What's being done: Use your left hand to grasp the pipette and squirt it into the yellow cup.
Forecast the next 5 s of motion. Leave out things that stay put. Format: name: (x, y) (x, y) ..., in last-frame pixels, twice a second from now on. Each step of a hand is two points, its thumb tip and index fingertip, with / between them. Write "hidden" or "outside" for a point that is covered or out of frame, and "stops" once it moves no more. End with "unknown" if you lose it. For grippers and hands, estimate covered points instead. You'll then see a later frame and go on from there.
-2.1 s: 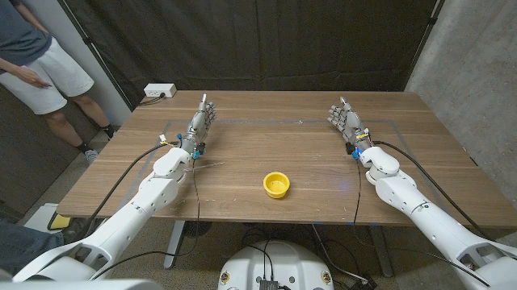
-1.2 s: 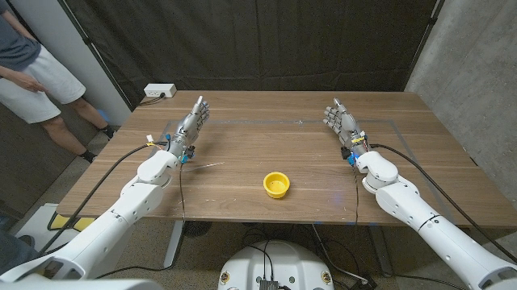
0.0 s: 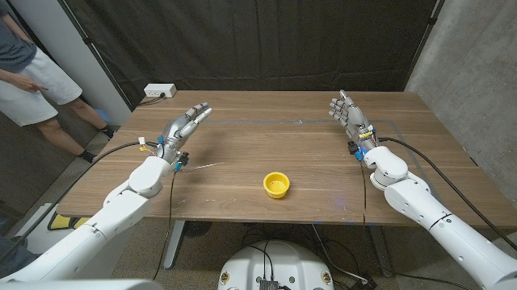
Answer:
left robot hand: (211, 109)/(206, 104) (207, 114)/(202, 106) (201, 121)/(196, 110) (192, 130)/(184, 116) (183, 139)/(173, 123) (177, 146)/(166, 127) (174, 150)/(166, 131) (174, 153)/(168, 134) (177, 158)/(172, 137) (181, 163)/(175, 143) (184, 168)/(179, 148)
right robot hand: (342, 91)/(333, 100) (340, 89)/(332, 98) (338, 88)/(331, 97) (335, 89)/(329, 98) (333, 90)/(326, 99) (329, 94)/(323, 102) (325, 97)/(321, 105) (326, 97)/(320, 105) (326, 98)/(321, 106) (327, 101)/(321, 109) (327, 103)/(321, 112)

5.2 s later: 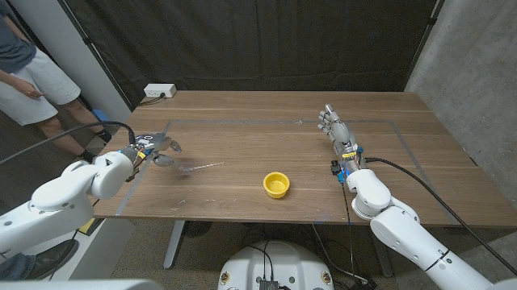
left robot hand: (186, 171)/(181, 151) (188, 172)/(185, 158) (190, 173)/(189, 167) (190, 173)/(188, 168) (189, 173)/(188, 168) (190, 173)/(189, 168) (190, 173)/(190, 168) stops

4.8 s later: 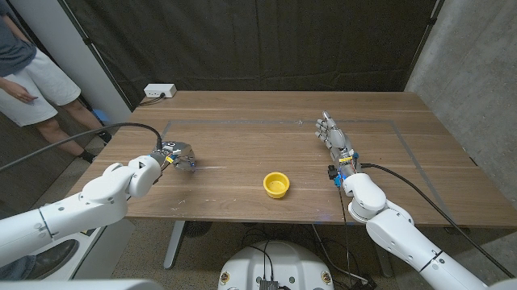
clear plastic pipette: (205, 168) (206, 165) (206, 165) (207, 160) (207, 155) (207, 148) (212, 139) (220, 133) (231, 131) (240, 132) (248, 136)
left robot hand: (194, 170)/(193, 166) (195, 170)/(194, 167) (197, 169)/(196, 166) (196, 164)/(196, 160) (196, 158)/(196, 155) (194, 150)/(195, 147) (197, 139)/(198, 136) (206, 129)/(208, 126) (216, 123)/(219, 120) (227, 121)/(229, 119) (236, 123)/(239, 119)
right robot hand: (325, 112)/(318, 121) (325, 113)/(318, 121) (325, 113)/(319, 122) (326, 112)/(320, 121) (328, 112)/(322, 120) (329, 112)/(323, 120) (331, 111)/(324, 119) (332, 110)/(326, 118) (334, 111)/(327, 118) (336, 111)/(329, 118) (338, 113)/(331, 119)

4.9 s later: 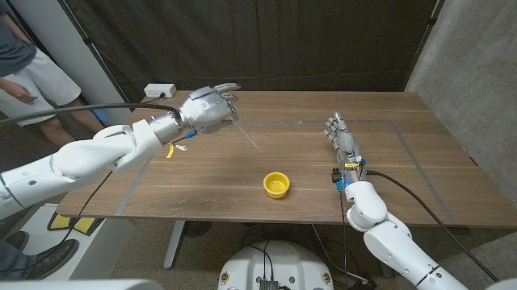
clear plastic pipette: (246, 135) (254, 138) (260, 141) (265, 147) (268, 155) (271, 163) stops
left robot hand: (234, 122)/(237, 119) (244, 124)/(246, 120) (251, 125)/(253, 121) (256, 130)/(260, 126) (261, 137)/(264, 134) (265, 144)/(268, 141) (266, 145)/(269, 142) (266, 147)/(269, 144) stops
right robot hand: (337, 113)/(330, 119) (340, 114)/(333, 120) (343, 115)/(335, 121) (345, 117)/(338, 123) (347, 121)/(339, 127) (349, 124)/(341, 130) (349, 126)/(341, 132) (347, 128)/(339, 135) stops

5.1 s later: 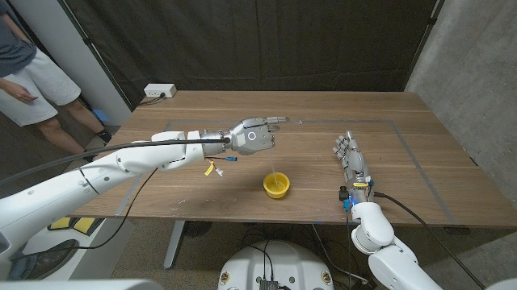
clear plastic pipette: (272, 166) (272, 164) (272, 163) (271, 160) (268, 154) (263, 148) (254, 143) (242, 140) (229, 141) (219, 146) (211, 154)
left robot hand: (269, 147)/(272, 145) (268, 146)/(272, 143) (268, 145)/(272, 142) (265, 142)/(269, 139) (260, 138)/(263, 135) (252, 134)/(255, 131) (242, 132)/(244, 128) (228, 133)/(231, 130) (214, 137)/(216, 134) (203, 144)/(204, 141) (194, 154)/(195, 150)
right robot hand: (349, 131)/(341, 137) (349, 131)/(341, 137) (349, 131)/(341, 137) (348, 130)/(340, 136) (345, 127)/(337, 134) (341, 124)/(333, 131) (336, 120)/(329, 127) (331, 118)/(324, 125) (325, 116)/(318, 123) (319, 115)/(313, 123) (315, 115)/(309, 123)

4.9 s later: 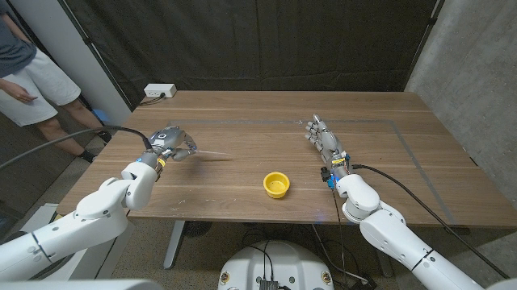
clear plastic pipette: (212, 152) (204, 162) (200, 164) (201, 167) (200, 171) stops
left robot hand: (195, 152)/(195, 149) (191, 163)/(191, 159) (190, 167)/(190, 164) (189, 168)/(189, 165) (187, 170)/(188, 166) (188, 167)/(190, 163) (189, 156)/(191, 150) (193, 138)/(194, 134) (196, 127)/(199, 122) (202, 114)/(202, 110) (204, 107)/(204, 103)
right robot hand: (315, 115)/(309, 123) (311, 115)/(305, 123) (307, 116)/(301, 124) (305, 116)/(299, 124) (304, 116)/(299, 124) (304, 116)/(300, 124) (305, 115)/(300, 123) (307, 114)/(301, 122) (308, 111)/(303, 118) (311, 108)/(305, 116) (313, 106)/(307, 114)

